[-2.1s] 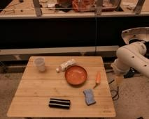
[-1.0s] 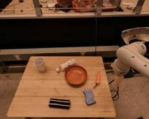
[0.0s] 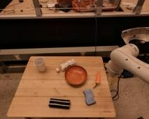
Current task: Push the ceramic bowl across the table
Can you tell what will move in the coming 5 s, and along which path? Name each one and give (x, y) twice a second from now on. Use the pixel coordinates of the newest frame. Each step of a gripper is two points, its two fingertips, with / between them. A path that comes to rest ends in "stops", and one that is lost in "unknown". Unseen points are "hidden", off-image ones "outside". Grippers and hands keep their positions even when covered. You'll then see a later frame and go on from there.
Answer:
robot's right gripper: (109, 86)/(105, 69) (104, 86)/(99, 69) (100, 86)/(95, 70) (97, 85)/(93, 70) (95, 85)/(90, 70) (94, 85)/(89, 70) (93, 85)/(88, 70) (92, 84)/(88, 72) (89, 80)/(88, 77) (87, 81)/(87, 79) (85, 82)/(85, 81)

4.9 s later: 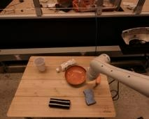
terracotta ceramic bowl: (76, 75) (76, 75) (76, 75) (76, 75) (76, 75) (75, 77) (73, 79) (70, 79) (68, 79) (67, 80) (64, 80)
robot's right gripper: (86, 82)/(85, 80) (84, 83)/(83, 82) (81, 84)/(80, 83) (76, 84)/(75, 83) (73, 83)/(72, 82) (70, 83)/(69, 82) (63, 83)/(63, 81) (61, 82)/(60, 81) (59, 82)/(58, 81) (57, 83)/(56, 82) (55, 83)/(54, 82)

